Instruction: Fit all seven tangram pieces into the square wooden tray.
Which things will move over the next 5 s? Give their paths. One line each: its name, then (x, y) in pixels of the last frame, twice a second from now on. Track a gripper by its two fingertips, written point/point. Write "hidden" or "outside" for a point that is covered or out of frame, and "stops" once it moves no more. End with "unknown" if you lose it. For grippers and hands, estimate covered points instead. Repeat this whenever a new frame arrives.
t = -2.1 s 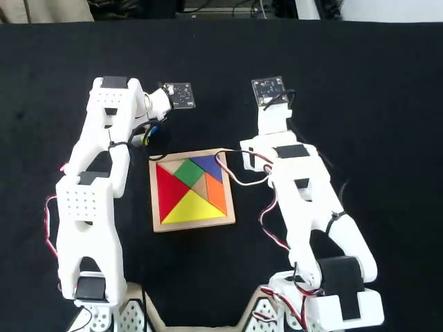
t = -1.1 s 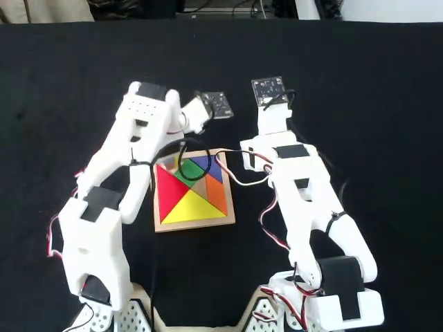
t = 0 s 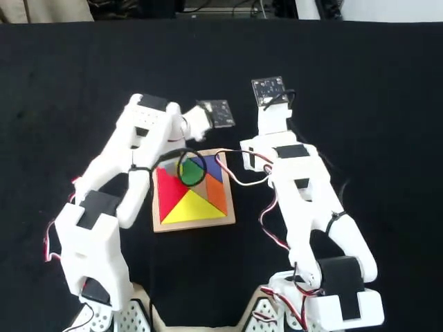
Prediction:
left gripper: (167, 172)/(180, 172) (164, 173)/(177, 171) (113, 139)/(135, 135) (77, 127)/(102, 123) (80, 149)/(99, 147) (99, 176)/(113, 174) (108, 206)/(117, 205) (112, 221)/(120, 220) stops
right gripper: (259, 168)/(267, 167) (259, 168)/(267, 167) (263, 144)/(272, 142) (279, 134)/(287, 132) (295, 145)/(302, 143) (282, 173)/(289, 171) (273, 213)/(280, 211) (273, 227)/(280, 225) stops

